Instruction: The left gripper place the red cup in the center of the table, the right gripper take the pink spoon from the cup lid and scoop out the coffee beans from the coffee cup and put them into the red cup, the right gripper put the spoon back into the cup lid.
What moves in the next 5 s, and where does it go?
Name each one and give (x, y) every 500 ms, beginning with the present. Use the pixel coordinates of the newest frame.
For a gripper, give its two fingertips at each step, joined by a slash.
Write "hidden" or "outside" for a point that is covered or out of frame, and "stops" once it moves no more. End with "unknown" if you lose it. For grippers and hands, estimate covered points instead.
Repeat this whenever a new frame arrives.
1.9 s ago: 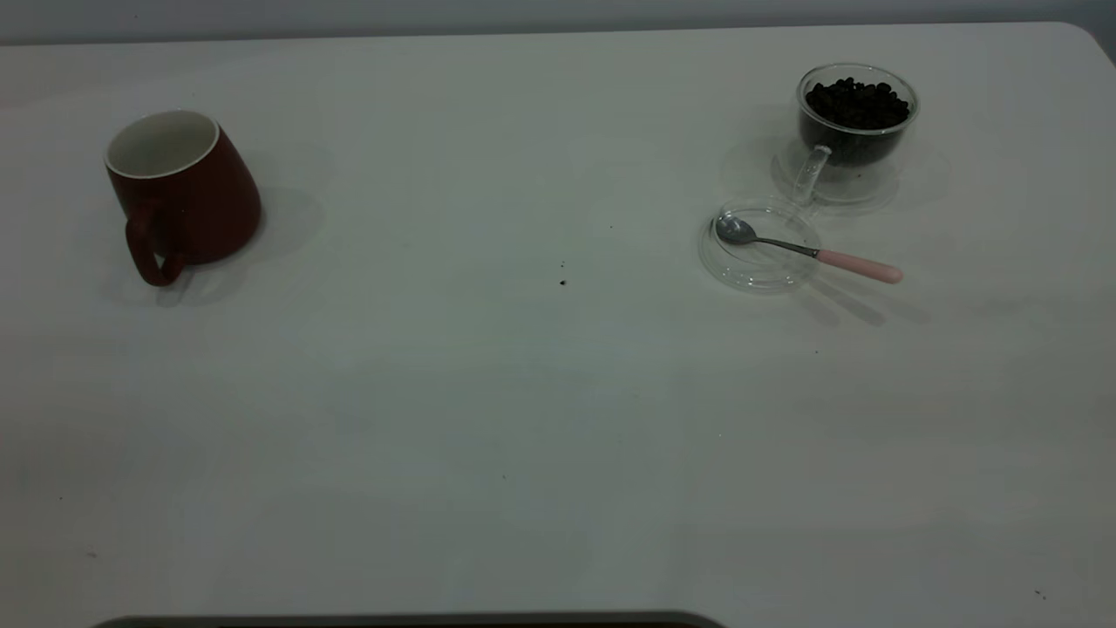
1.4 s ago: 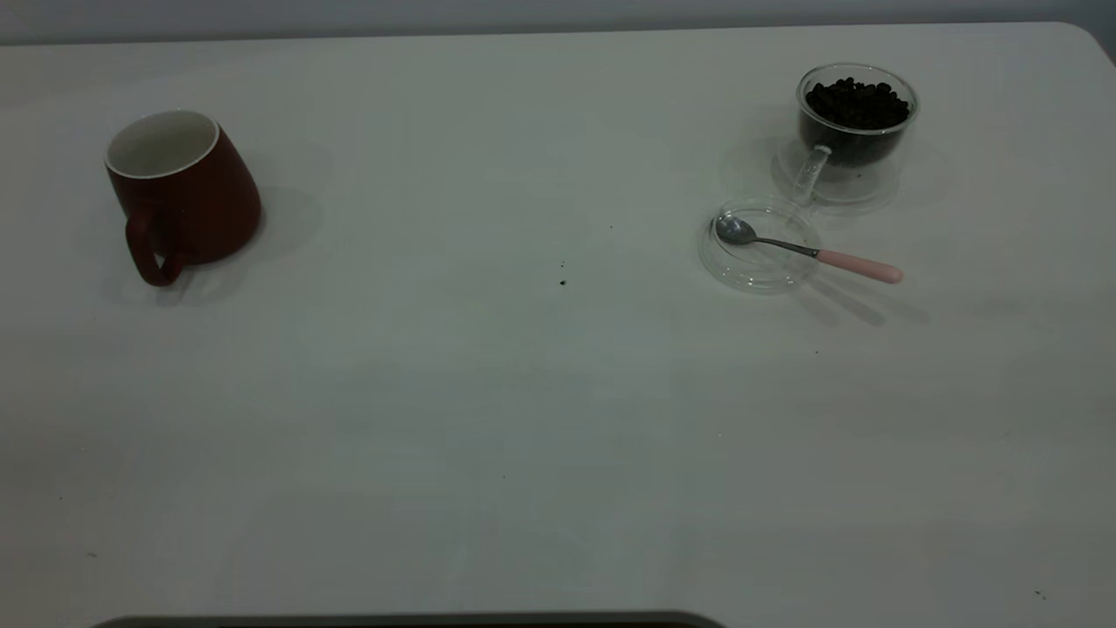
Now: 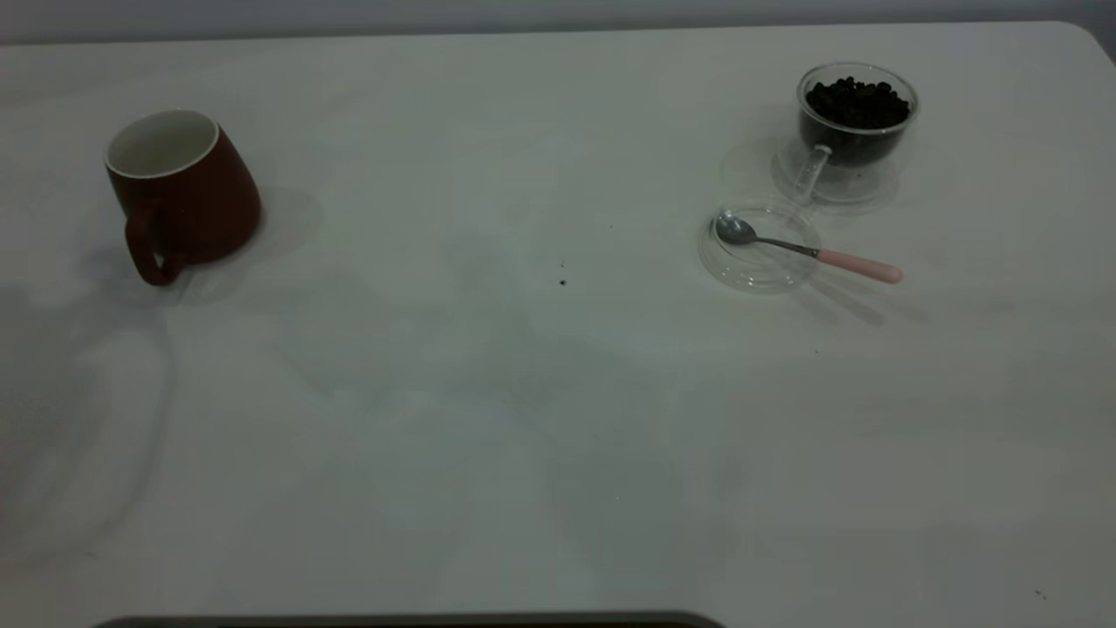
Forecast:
red cup: (183, 194) (183, 193) (191, 191) (258, 188) (413, 203) (477, 216) (495, 220) stops
robot's left gripper: outside outside (72, 96)/(60, 157) (175, 117)/(156, 177) (361, 127)/(341, 190) (389, 136)/(390, 204) outside outside outside outside outside

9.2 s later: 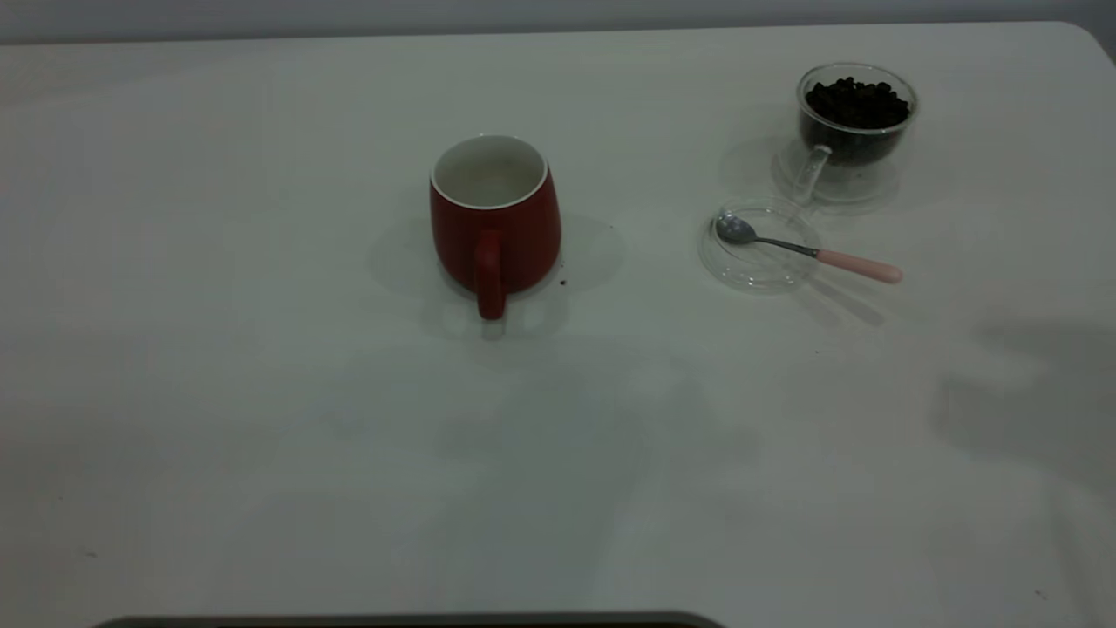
pink-handled spoon: (809, 251) (809, 251) (809, 251) (809, 251) (809, 251) (809, 251) (808, 243) (807, 233) (806, 222) (815, 212) (860, 160)
robot's right gripper: outside (1022, 26)/(1102, 101) (951, 150)/(1008, 231) (904, 229)/(945, 307) (873, 245)/(912, 316) (838, 227)/(872, 293) (837, 223)/(865, 278) (880, 204)/(892, 232) (881, 206)/(889, 226) (883, 218)/(888, 229) (959, 169)/(966, 180)

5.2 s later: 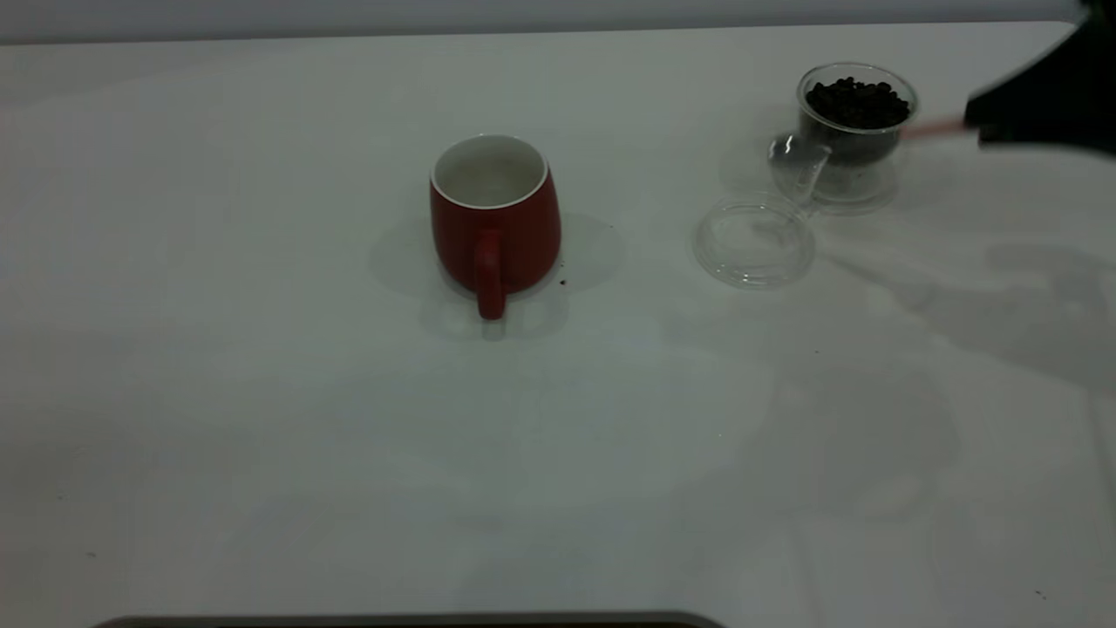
pink-handled spoon: (881, 136) (948, 38) (944, 77) (926, 85) (913, 90) (916, 97) (930, 90) (943, 83) (940, 54) (914, 43) (749, 63)
robot's right gripper: (974, 129)/(981, 139) (1037, 6)/(1046, 15) (1027, 70)/(1037, 78) (998, 60)/(1005, 70) (981, 71)/(988, 82) (993, 78)/(997, 90) (1030, 96)/(1033, 109) (1032, 81)/(1033, 95) (1032, 46)/(1032, 60) (1008, 45)/(1007, 60) (842, 58)/(844, 72)

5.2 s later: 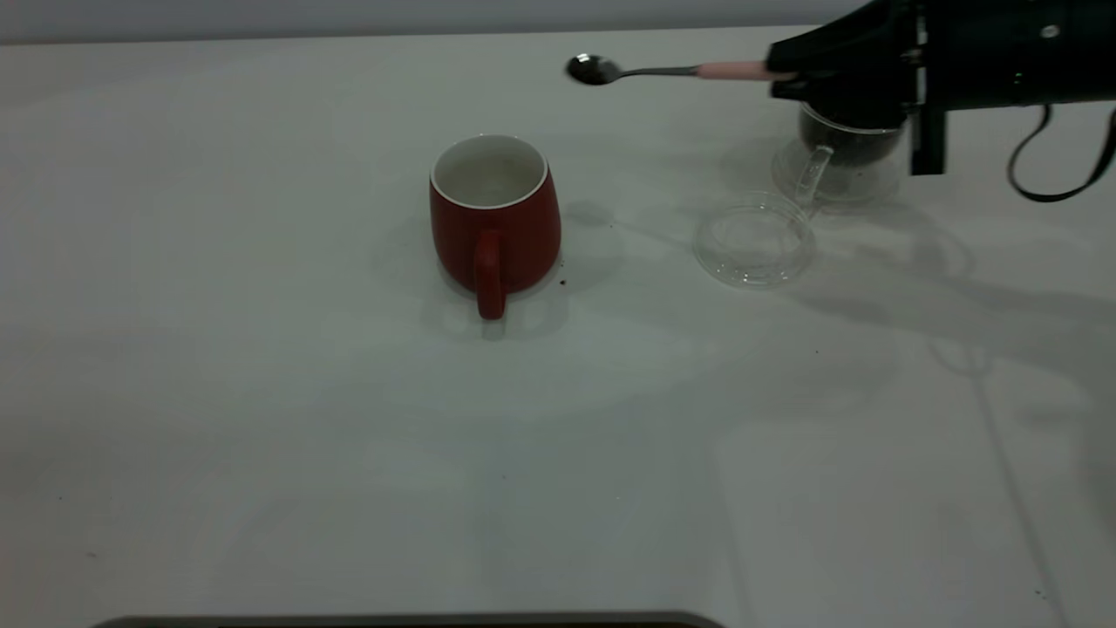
pink-handled spoon: (684, 72) (608, 100) (586, 133) (626, 138) (750, 140) (874, 141) (846, 205) (829, 238) (809, 234) (806, 242) (806, 244)
robot's right gripper: (780, 64)/(782, 78) (702, 84)/(706, 98) (676, 123)/(681, 135) (680, 128)/(686, 134) (724, 79)/(730, 87) (994, 108)/(997, 123) (938, 211)/(940, 225) (910, 242)/(913, 255) (883, 231)/(888, 248) (874, 224)/(895, 284) (996, 232)/(1053, 292)

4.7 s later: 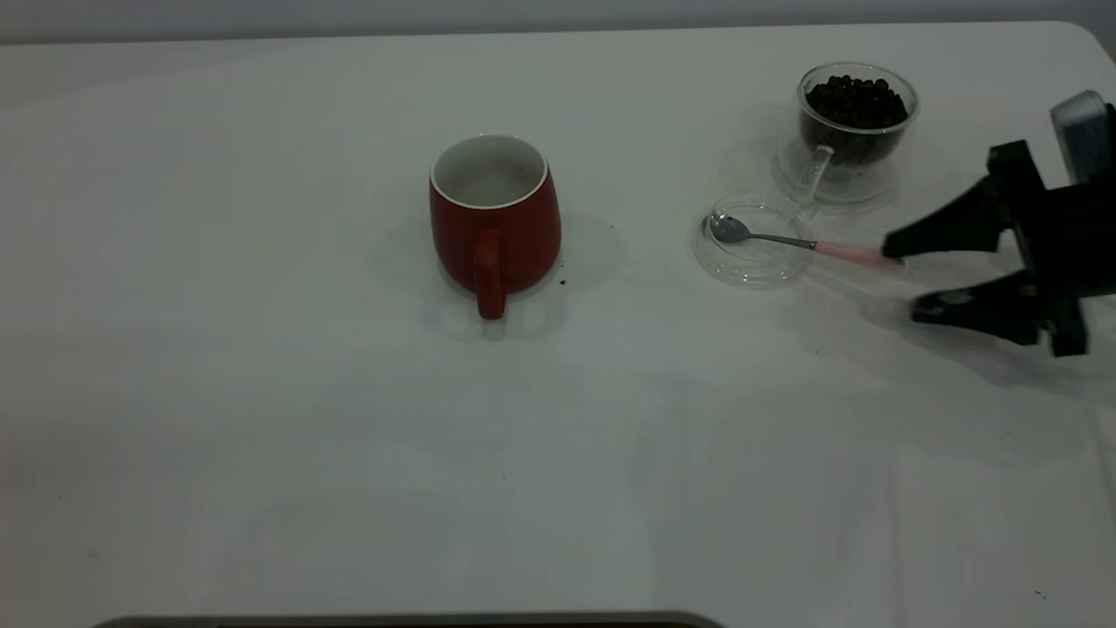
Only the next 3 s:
robot's right gripper: (890, 246)/(916, 308) (1090, 174)/outside outside outside outside outside outside

